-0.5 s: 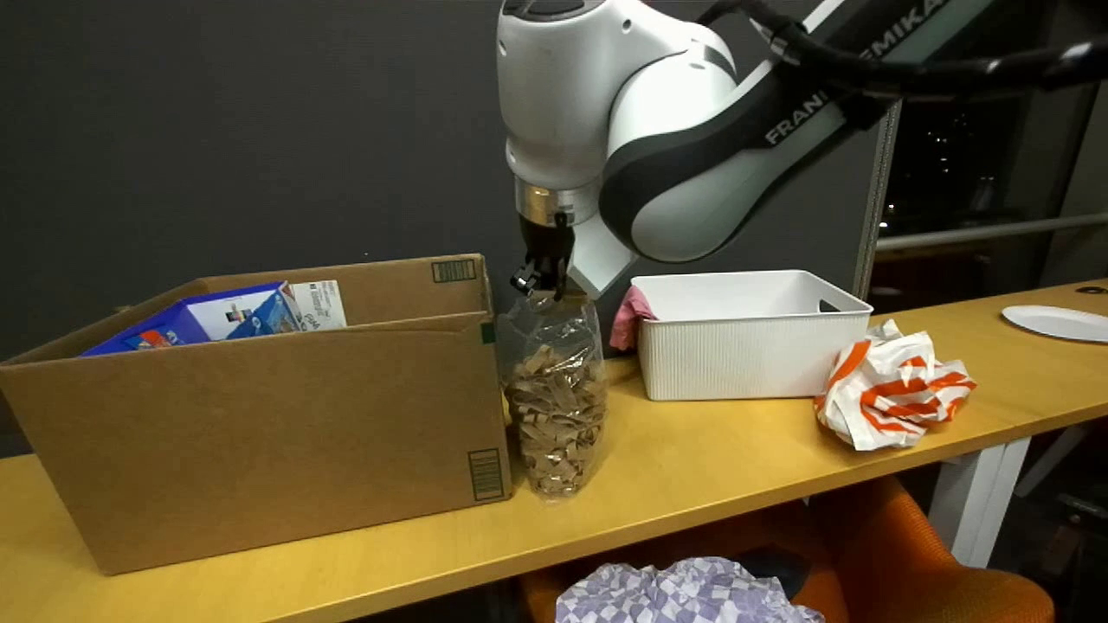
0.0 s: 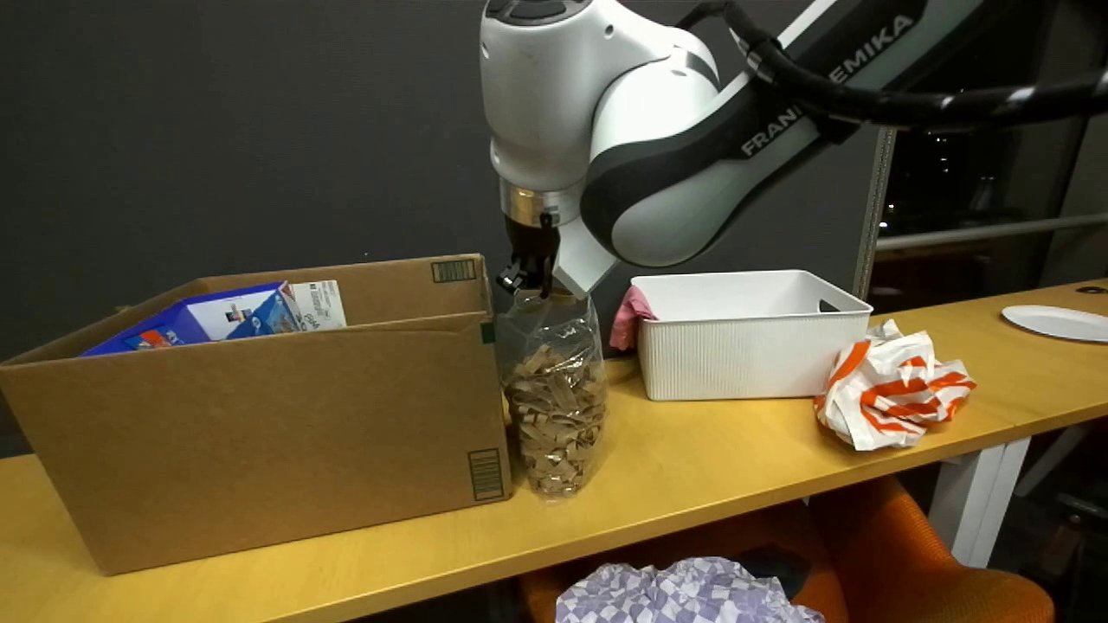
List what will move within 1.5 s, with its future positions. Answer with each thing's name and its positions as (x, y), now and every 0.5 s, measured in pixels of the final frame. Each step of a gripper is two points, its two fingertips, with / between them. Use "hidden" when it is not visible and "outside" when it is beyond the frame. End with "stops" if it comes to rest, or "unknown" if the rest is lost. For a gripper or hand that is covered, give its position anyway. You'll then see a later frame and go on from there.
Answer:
gripper: (542, 288)/(541, 289) (554, 290)/(542, 302) (579, 255)/(538, 289) (710, 194)/(649, 236)

